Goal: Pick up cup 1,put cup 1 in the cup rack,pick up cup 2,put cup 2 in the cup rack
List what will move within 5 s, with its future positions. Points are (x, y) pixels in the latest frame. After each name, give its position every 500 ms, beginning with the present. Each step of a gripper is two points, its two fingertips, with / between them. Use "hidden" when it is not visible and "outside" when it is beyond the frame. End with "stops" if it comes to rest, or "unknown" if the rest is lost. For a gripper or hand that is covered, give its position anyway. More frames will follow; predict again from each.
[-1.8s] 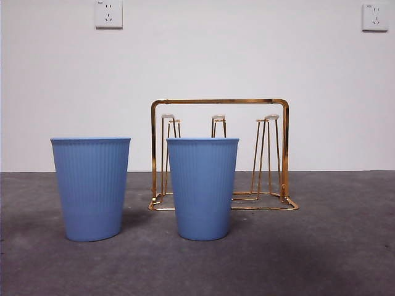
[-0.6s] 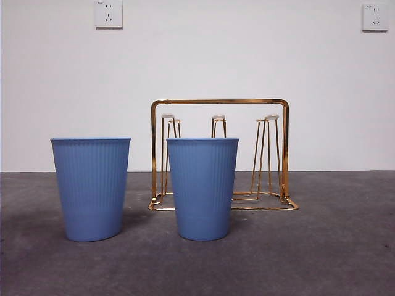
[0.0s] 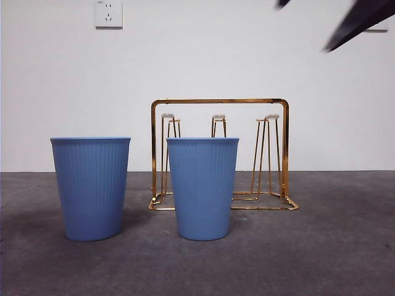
blue ribbed cup: (202, 186) (203, 185) (209, 138) (214, 102) hidden hidden hidden hidden hidden hidden hidden
right gripper: (278, 7)/(326, 51) (210, 132)/(250, 144) (225, 106)/(248, 113) (238, 86)/(246, 89) outside outside outside outside outside outside outside

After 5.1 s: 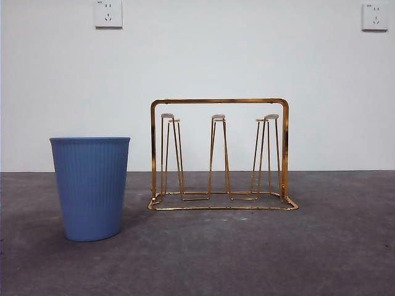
blue ribbed cup: hidden (263, 7) (276, 31) (271, 59) (264, 62) (268, 78) (272, 98) (279, 122) (282, 146) (282, 150) (282, 150)
left gripper: outside outside (254, 11)/(292, 2) (251, 48)/(289, 40) (244, 50)/(281, 43) (249, 65)/(285, 59) (253, 84)/(289, 79) (259, 108)/(296, 105) (261, 130)/(300, 128) (262, 135)/(300, 132) (262, 136)/(300, 132)

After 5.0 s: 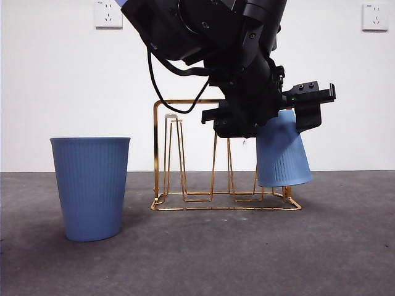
blue ribbed cup: (91, 186) (91, 186) (91, 186) (91, 186) (91, 186) (91, 186) (92, 186) (103, 155) (124, 88) hidden hidden
left gripper: (262, 135)/(300, 132) (259, 148)/(302, 144) (254, 181)/(311, 178) (258, 190)/(331, 185) (284, 137)/(376, 123) outside outside outside outside outside outside
right gripper: outside outside outside outside outside outside (114, 127)/(159, 148) (121, 141)/(146, 151) (152, 83)/(160, 86) outside outside

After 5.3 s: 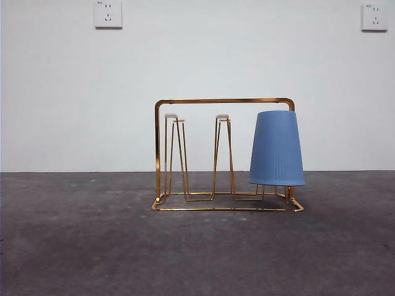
blue ribbed cup: hidden hidden hidden hidden hidden hidden hidden (167, 18) (170, 42) (170, 66) (171, 81)
left gripper: outside outside outside outside outside outside outside outside (151, 25)/(191, 22) (150, 45)/(190, 42) (153, 59)/(191, 57)

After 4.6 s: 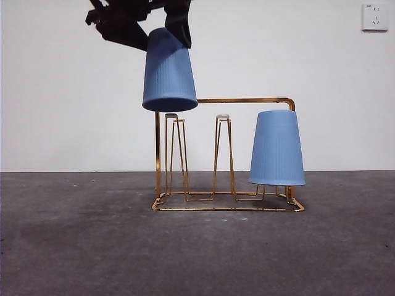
blue ribbed cup: (169, 72) (172, 83) (174, 105) (174, 124) (173, 144) (170, 150) stops
left gripper: (150, 51)/(189, 48) (153, 62)/(192, 60) (157, 83)/(195, 82) (157, 100)/(196, 102) (155, 119)/(193, 121) (144, 166)/(189, 170) (133, 161)/(184, 165) (104, 87)/(163, 71) outside outside outside

